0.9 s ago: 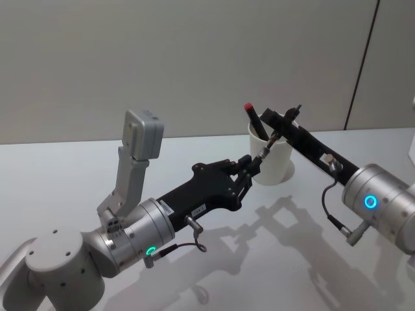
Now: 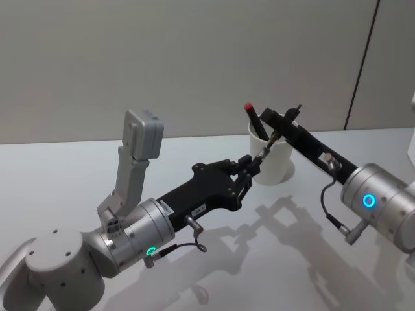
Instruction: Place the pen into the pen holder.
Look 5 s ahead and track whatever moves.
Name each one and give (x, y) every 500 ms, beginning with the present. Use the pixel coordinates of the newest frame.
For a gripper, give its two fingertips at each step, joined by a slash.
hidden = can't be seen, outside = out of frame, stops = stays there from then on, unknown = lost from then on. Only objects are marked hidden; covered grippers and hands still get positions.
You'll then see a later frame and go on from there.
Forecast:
black pen with silver band: (269, 145) (269, 145) (269, 145) (270, 146) (271, 148) (275, 147) (290, 135) (305, 123) (313, 107) (308, 96) (294, 94)
robot's left gripper: (251, 163)/(256, 167) (251, 163)/(256, 167) (251, 163)/(256, 167) (252, 164)/(256, 167) (250, 160)/(261, 168) (243, 155)/(271, 173) (239, 153)/(274, 176) stops
robot's right gripper: (266, 112)/(294, 135) (269, 111)/(297, 134) (275, 115)/(293, 130) (283, 121)/(288, 125) (284, 122)/(288, 126) (284, 122)/(288, 126) (295, 117)/(299, 121) (317, 99)/(321, 103) (326, 80)/(332, 82) (312, 69)/(319, 69) (296, 69)/(302, 68)

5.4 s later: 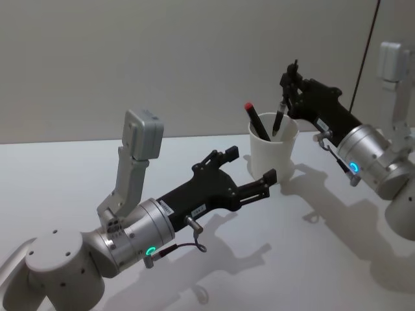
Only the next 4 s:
black pen with silver band: (285, 98) (277, 114) (270, 130) (267, 137) stops
robot's left gripper: (239, 153)/(274, 176) (239, 153)/(274, 176) (239, 153)/(274, 176) (239, 153)/(274, 176) (233, 150)/(269, 173) (206, 134)/(245, 156) (179, 115)/(220, 136) (172, 110)/(214, 131) (172, 109)/(214, 130)
robot's right gripper: (284, 77)/(291, 75) (276, 84)/(285, 81) (266, 87)/(291, 79) (270, 88)/(307, 77) (279, 92)/(317, 81) (295, 113)/(335, 101) (311, 134)/(354, 121) (319, 144)/(364, 130) (319, 144)/(363, 130)

